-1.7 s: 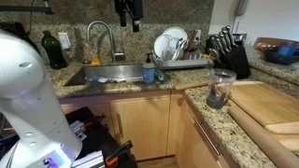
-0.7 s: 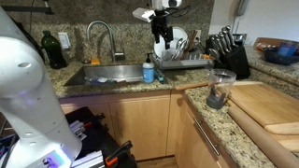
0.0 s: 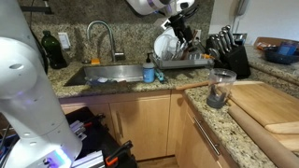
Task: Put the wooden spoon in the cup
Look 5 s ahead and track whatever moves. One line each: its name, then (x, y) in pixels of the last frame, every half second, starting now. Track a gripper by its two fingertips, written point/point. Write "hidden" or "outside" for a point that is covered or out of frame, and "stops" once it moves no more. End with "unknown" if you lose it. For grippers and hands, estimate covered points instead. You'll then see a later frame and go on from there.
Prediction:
wooden spoon: (205, 84) (205, 84) (205, 84) (205, 84) (205, 84) (205, 84) (205, 84) (205, 84) (204, 82) (203, 80) (209, 61)
wooden cutting board: (269, 105) (269, 105) (269, 105) (269, 105) (269, 105) (269, 105) (269, 105) (269, 105) (272, 107) (275, 108) (275, 108)
gripper: (191, 46)/(183, 43) (198, 48)/(191, 46) (213, 64)/(209, 61) (213, 69)/(206, 66) (214, 74)/(206, 71) (209, 80)/(203, 77) (210, 87)/(205, 83) (210, 87)/(206, 84) (208, 86)/(207, 85) (206, 82)/(205, 82) (214, 64)/(213, 64)

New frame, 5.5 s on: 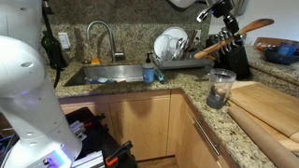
wooden spoon: (235, 37) (253, 17) (268, 8) (269, 5) (260, 9) (250, 15) (239, 24) (232, 29) (232, 27) (229, 35) (227, 42)
gripper: (239, 38)/(238, 38) (263, 11)/(262, 10) outside outside outside/(261, 0) (252, 10)/(250, 11) (237, 22)/(236, 23) (234, 24)/(233, 24) (236, 20)/(234, 20) (232, 32)/(230, 32) (230, 35)/(229, 35)

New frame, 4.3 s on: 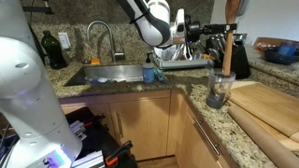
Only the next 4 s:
wooden spoon: (229, 33) (227, 40) (225, 47) (223, 53) (223, 57) (222, 59) (218, 60) (213, 62) (208, 63)
clear plastic cup: (220, 89) (220, 89) (220, 89) (220, 89) (220, 89) (220, 88) (220, 88) (216, 88) (213, 88)
gripper: (234, 27)/(232, 27) (231, 35)/(229, 34) (228, 45)/(227, 44) (226, 51)/(225, 51) (226, 54)/(225, 54) (227, 54)/(224, 52) (227, 54)/(221, 51) (215, 38)/(205, 38) (216, 2)/(203, 8)

